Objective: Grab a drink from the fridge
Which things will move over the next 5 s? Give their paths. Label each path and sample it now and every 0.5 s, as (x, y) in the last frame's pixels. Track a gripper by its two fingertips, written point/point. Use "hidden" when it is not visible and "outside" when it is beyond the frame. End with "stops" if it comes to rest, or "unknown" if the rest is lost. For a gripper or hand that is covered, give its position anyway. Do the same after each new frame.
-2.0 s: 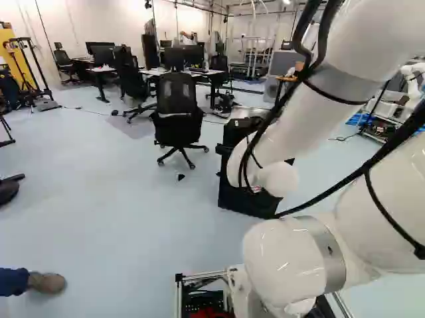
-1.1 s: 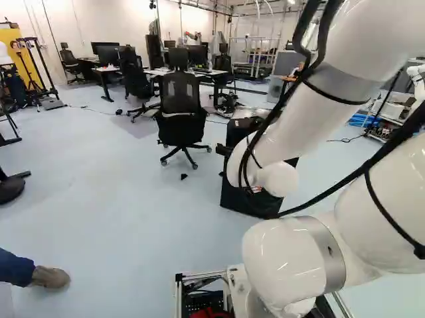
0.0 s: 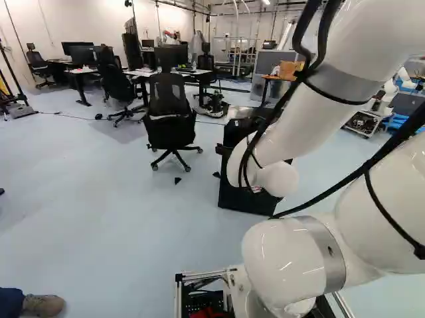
robot's right gripper: (220, 145)/(249, 144) (220, 145)/(249, 144) (220, 145)/(249, 144) (220, 145)/(249, 144) (220, 145)/(249, 144) (220, 145)/(249, 144) (219, 145)/(248, 144) (220, 143)/(249, 144) (218, 137)/(247, 139) (215, 133)/(243, 137) (215, 134)/(243, 138)

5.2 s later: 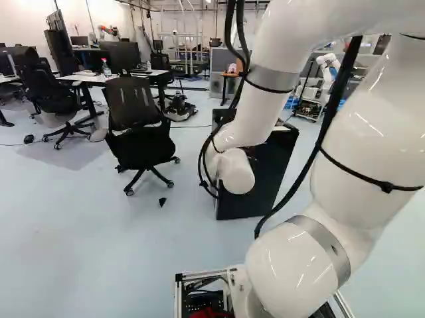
robot's right gripper: (215, 134)/(243, 139) (215, 140)/(242, 144) (214, 142)/(241, 147) (214, 144)/(240, 148) (214, 145)/(239, 150) (215, 146)/(239, 151) (215, 143)/(239, 150) (215, 141)/(238, 148) (217, 140)/(239, 147) (221, 138)/(243, 147) (222, 137)/(243, 146)

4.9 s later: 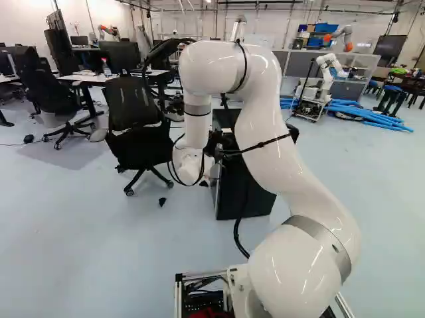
black mini fridge door: (252, 176) (252, 176) (252, 176) (252, 176) (253, 176) (253, 177) (253, 178) (253, 178) (254, 180) (254, 182) (255, 185)
robot's right gripper: (222, 137)/(243, 146) (223, 137)/(244, 146) (225, 137)/(246, 146) (225, 137)/(246, 146) (225, 137)/(246, 147) (225, 138)/(247, 147) (226, 139)/(248, 148) (227, 139)/(249, 148) (229, 140)/(252, 149) (234, 142)/(256, 152) (239, 146)/(262, 157)

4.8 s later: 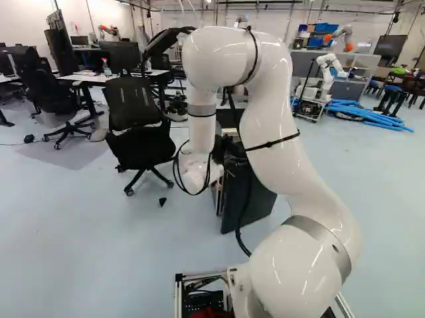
black mini fridge door: (254, 184) (256, 187) (260, 192) (264, 196) (270, 199) (278, 201) (287, 202) (296, 201) (305, 200) (312, 197) (317, 194)
robot's right gripper: (236, 144)/(260, 155) (242, 149)/(266, 160) (249, 154)/(275, 166) (258, 160)/(285, 172) (273, 165)/(301, 181) (289, 170)/(314, 191) (303, 176)/(322, 202) (315, 175)/(326, 203) (326, 169)/(333, 196) (334, 165)/(338, 190) (338, 160)/(342, 185)

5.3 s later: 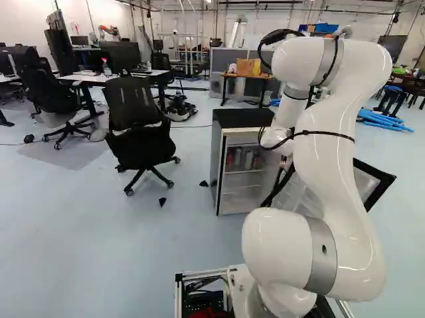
robot's right gripper: (334, 158)/(341, 183) (322, 156)/(337, 179) (312, 155)/(332, 175) (303, 155)/(327, 173) (294, 156)/(320, 171) (282, 154)/(309, 165) (268, 155)/(294, 162) (254, 160)/(278, 163) (246, 166)/(269, 166) (245, 170)/(268, 171) (245, 173)/(266, 174)

